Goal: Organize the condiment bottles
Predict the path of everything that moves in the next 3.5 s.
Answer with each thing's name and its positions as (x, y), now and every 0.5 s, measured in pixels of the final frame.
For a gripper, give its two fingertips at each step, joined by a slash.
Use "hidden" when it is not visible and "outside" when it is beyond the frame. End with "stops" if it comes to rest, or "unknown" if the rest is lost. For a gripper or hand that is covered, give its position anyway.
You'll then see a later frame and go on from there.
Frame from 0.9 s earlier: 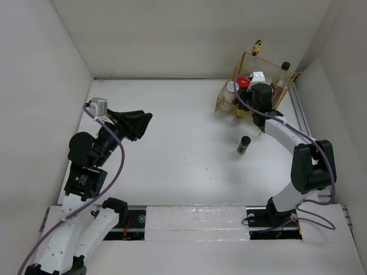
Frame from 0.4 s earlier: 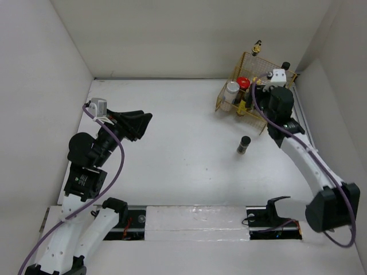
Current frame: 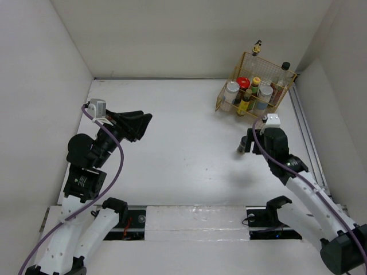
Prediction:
black-capped spice jar: (244, 145) hidden (241, 140) hidden (256, 111) (254, 113) (255, 112) hidden
robot's left gripper: (143, 111)/(150, 113) (142, 111)/(150, 114) (143, 111)/(152, 114) (141, 110)/(154, 115) (140, 110)/(156, 115) (140, 109)/(157, 115) (139, 109)/(157, 114) (134, 110)/(153, 113)
robot's right gripper: (246, 140)/(263, 140) (238, 150)/(254, 148) (237, 137)/(246, 136) (257, 96)/(267, 97) (255, 104)/(264, 105) (250, 109)/(263, 110) (255, 94)/(276, 96) (220, 125)/(235, 109)

